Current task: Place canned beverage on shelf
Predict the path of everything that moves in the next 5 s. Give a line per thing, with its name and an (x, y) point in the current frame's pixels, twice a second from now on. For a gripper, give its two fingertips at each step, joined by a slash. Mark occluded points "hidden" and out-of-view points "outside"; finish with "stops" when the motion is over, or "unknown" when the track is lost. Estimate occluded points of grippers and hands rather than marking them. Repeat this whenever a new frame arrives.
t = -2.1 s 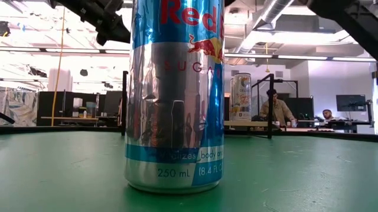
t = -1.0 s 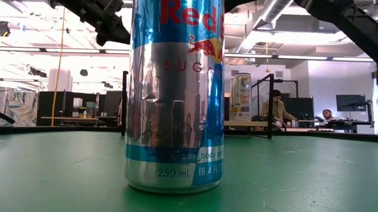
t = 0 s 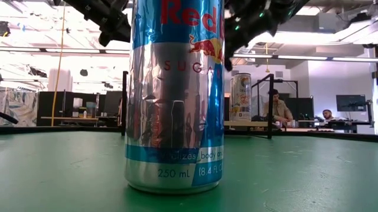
robot's left gripper: (142, 43)/(142, 43) (133, 43)/(133, 43) (122, 35)/(122, 35) (122, 35)/(122, 35) (122, 35)/(122, 35) (122, 35)/(122, 35) (123, 37)/(123, 37) (130, 42)/(130, 42) (142, 50)/(142, 50) (147, 66)/(147, 66) (158, 60)/(158, 60)
robot's right gripper: (192, 61)/(195, 66) (176, 100)/(176, 100) (175, 93)/(175, 93) (171, 89)/(171, 89) (167, 86)/(167, 86) (168, 86)/(168, 86) (164, 81)/(164, 81) (168, 86)/(168, 86) (166, 81)/(166, 81) (163, 80)/(164, 80) (172, 81)/(173, 81)

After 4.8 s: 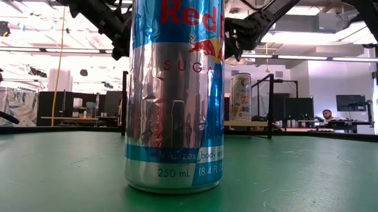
robot's left gripper: (152, 62)/(152, 62) (165, 71)/(165, 71) (162, 77)/(162, 77) (156, 82)/(156, 82) (154, 84)/(154, 84) (156, 77)/(156, 77) (153, 36)/(153, 36) outside outside outside outside
robot's right gripper: (164, 82)/(164, 82) (185, 68)/(185, 68) (196, 64)/(196, 64) (195, 63)/(195, 63) (194, 63)/(195, 63) (194, 62)/(194, 62) (196, 52)/(196, 52) (189, 36)/(189, 37) (194, 7)/(194, 7) outside outside

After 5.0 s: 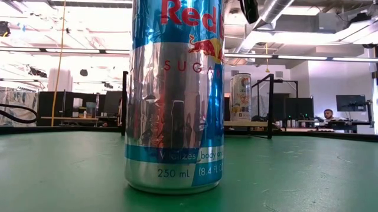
robot's left gripper: outside outside outside (118, 69)/(109, 54) (182, 84)/(186, 79) (180, 91)/(182, 92) (178, 91)/(179, 92) (178, 91)/(178, 93) (172, 73)/(174, 72) (145, 37)/(149, 33) (130, 46)/(136, 40)
robot's right gripper: outside outside outside (221, 26)/(221, 26) (229, 55)/(229, 55) (228, 51)/(228, 51) (226, 48)/(226, 48) (226, 47)/(226, 47) (226, 51)/(226, 51) (201, 65)/(201, 65) (197, 89)/(197, 89)

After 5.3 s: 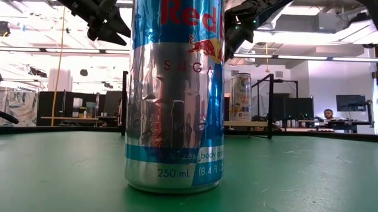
robot's left gripper: (127, 45)/(133, 38) (127, 44)/(133, 38) (127, 44)/(133, 38) (128, 43)/(133, 37) (147, 27)/(145, 14) (129, 16)/outside (119, 11)/outside (118, 18)/outside (117, 22)/(114, 2) stops
robot's right gripper: (192, 88)/(192, 88) (191, 87)/(191, 87) (191, 87)/(191, 87) (190, 65)/(190, 65) outside outside outside outside/(195, 10) outside/(192, 24) outside/(190, 13) outside/(196, 20)

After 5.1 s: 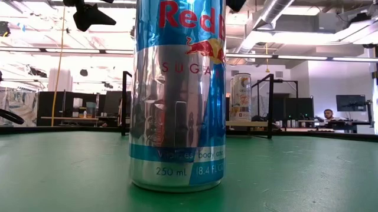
blue and silver Red Bull can: (179, 88) (180, 89) (187, 82) (207, 19) (210, 61) (216, 87) (216, 90) (216, 94) stops
robot's left gripper: (117, 23)/(115, 4) (117, 23)/(115, 4) (117, 24)/(115, 4) (122, 23)/(122, 9) (127, 16)/(130, 8) (123, 27)/(129, 19) (127, 35)/(134, 28) stops
robot's right gripper: outside/(195, 21) outside/(188, 45) outside/(193, 35) outside (207, 40)/(211, 45) (211, 68)/(214, 72) (213, 78)/(216, 82) (211, 77)/(215, 81) (212, 77)/(217, 81) (213, 71)/(218, 75) (221, 42)/(226, 51)

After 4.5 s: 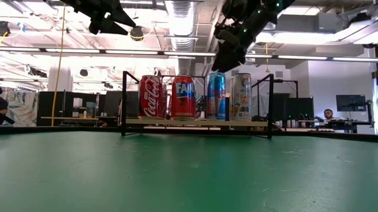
robot's left gripper: (128, 33)/(135, 26) (129, 33)/(136, 26) (137, 33)/(140, 24) (140, 32)/(142, 17) (142, 21)/outside (143, 16)/outside (143, 16)/outside (142, 17)/outside (142, 18)/outside (142, 20)/outside (142, 20)/outside
robot's right gripper: (213, 71)/(218, 75) (221, 42)/(226, 51) outside outside outside outside outside outside outside outside outside

